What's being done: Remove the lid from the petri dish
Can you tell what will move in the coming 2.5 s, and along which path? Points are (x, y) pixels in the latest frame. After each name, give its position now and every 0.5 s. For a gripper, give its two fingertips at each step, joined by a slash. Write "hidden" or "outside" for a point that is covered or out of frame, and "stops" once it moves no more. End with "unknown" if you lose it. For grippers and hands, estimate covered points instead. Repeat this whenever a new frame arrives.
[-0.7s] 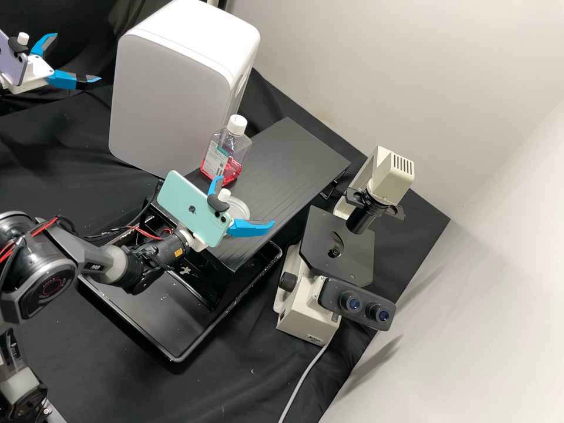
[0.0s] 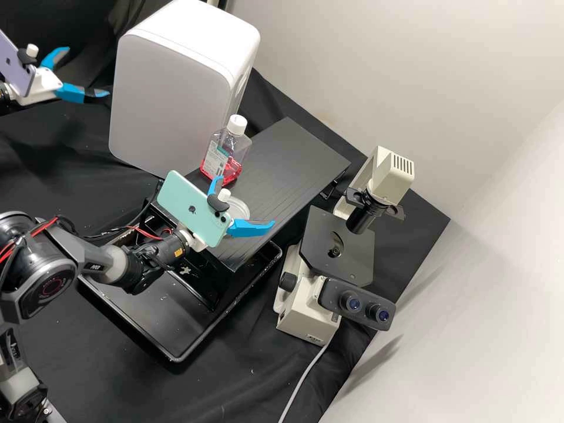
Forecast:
robot's left gripper: (105, 98)/(68, 56) (122, 148)/(102, 99) (122, 189)/(115, 138) (129, 177)/(120, 126) (133, 167)/(120, 116) (126, 173)/(119, 120)

